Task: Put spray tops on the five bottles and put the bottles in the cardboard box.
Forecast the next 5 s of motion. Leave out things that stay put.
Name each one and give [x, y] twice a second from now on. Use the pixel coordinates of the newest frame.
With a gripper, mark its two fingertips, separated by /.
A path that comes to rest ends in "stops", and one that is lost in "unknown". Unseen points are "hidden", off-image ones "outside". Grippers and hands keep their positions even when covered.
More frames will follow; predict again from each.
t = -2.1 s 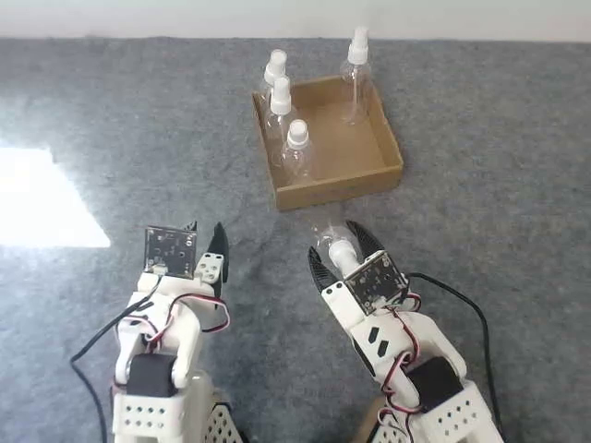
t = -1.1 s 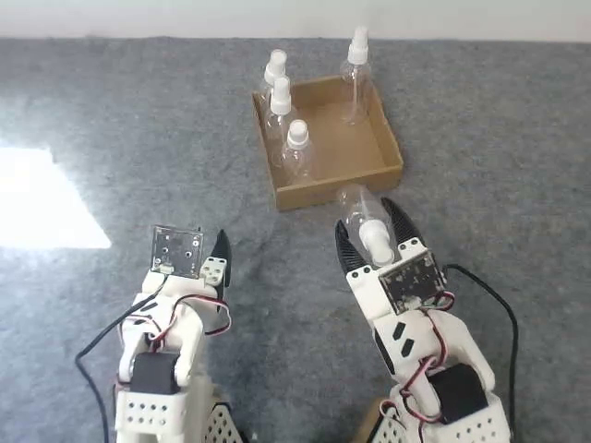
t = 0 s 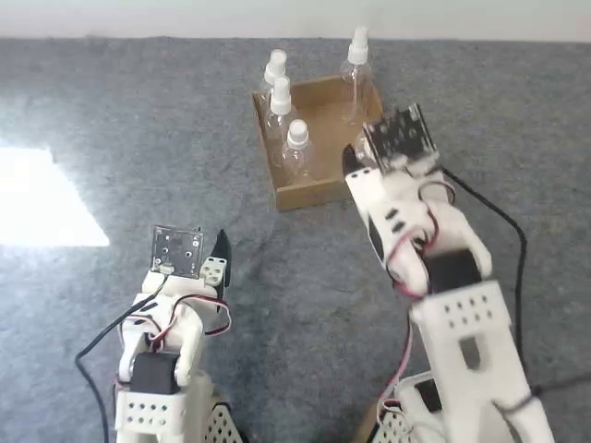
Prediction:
clear spray bottle with white top: [372, 150] [360, 129] [365, 128] stops
right gripper: [349, 145]/[389, 131] [337, 124]/[377, 117] [345, 132]/[382, 126] [350, 138]/[386, 133] [348, 138]/[384, 133] [348, 138]/[384, 132] [347, 140]/[385, 134] [346, 144]/[386, 138] [343, 149]/[387, 143] [338, 159]/[384, 152] [340, 160]/[386, 153]

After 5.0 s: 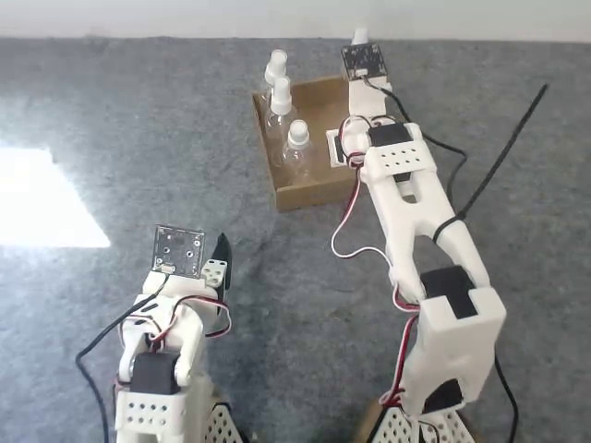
left gripper: [200, 231]/[223, 233] [200, 231]/[223, 233] [200, 231]/[223, 233] [200, 231]/[223, 233] [200, 231]/[223, 233] [200, 231]/[223, 233] [200, 231]/[223, 233] [200, 231]/[223, 233] [200, 231]/[223, 233] [201, 241]/[223, 243] [204, 268]/[224, 269]
right gripper: [340, 160]/[386, 153] [344, 159]/[390, 152] [350, 160]/[391, 153] [364, 177]/[397, 170] [371, 194]/[393, 190] [375, 210]/[386, 208] [382, 217]/[390, 217] [391, 229]/[399, 229] [389, 252]/[398, 252] [389, 277]/[399, 277] [391, 305]/[400, 304]

